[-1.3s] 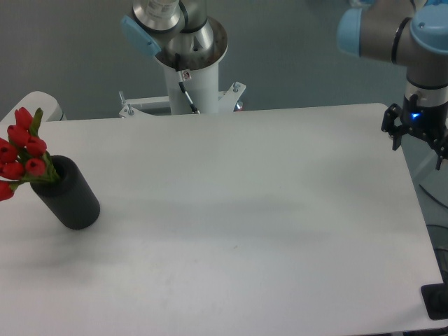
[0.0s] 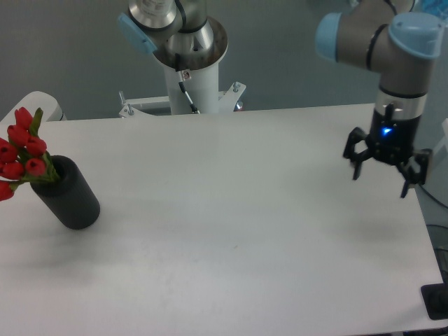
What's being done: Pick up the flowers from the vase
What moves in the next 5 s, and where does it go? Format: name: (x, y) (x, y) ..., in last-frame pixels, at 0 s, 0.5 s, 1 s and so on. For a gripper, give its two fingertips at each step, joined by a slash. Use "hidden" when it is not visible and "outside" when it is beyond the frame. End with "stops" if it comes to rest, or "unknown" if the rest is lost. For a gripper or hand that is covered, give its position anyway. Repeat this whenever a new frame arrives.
gripper: (403, 194)/(358, 177) (366, 211)/(319, 195) (271, 220)/(229, 200) (175, 174)/(142, 150) (98, 162)/(71, 132) (85, 174)/(60, 142) (64, 179)/(44, 145) (60, 180)/(39, 146) (56, 180)/(34, 145) (52, 179)/(30, 144) (48, 180)/(30, 150)

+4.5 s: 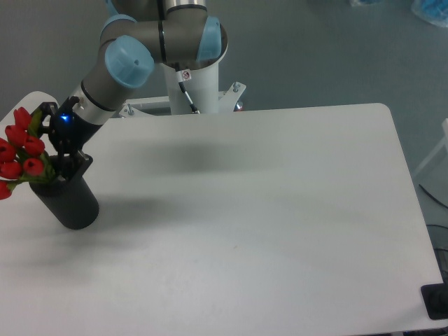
red tulip bouquet: (22, 156) (22, 157) (19, 160) (17, 160) (15, 141) (12, 118) (9, 99) (18, 89) (96, 106) (224, 136) (272, 141)
black cylindrical vase: (65, 192) (65, 192) (61, 189) (58, 185) stops
gripper: (52, 179)/(30, 144) (48, 180)/(30, 150) (45, 176)/(34, 159) (46, 174)/(37, 159) (38, 155)/(29, 141) (28, 138)/(18, 124) (21, 121)/(9, 106) (15, 107)/(2, 93) (99, 124)/(84, 111) (239, 159)/(222, 151) (278, 170)/(261, 163)

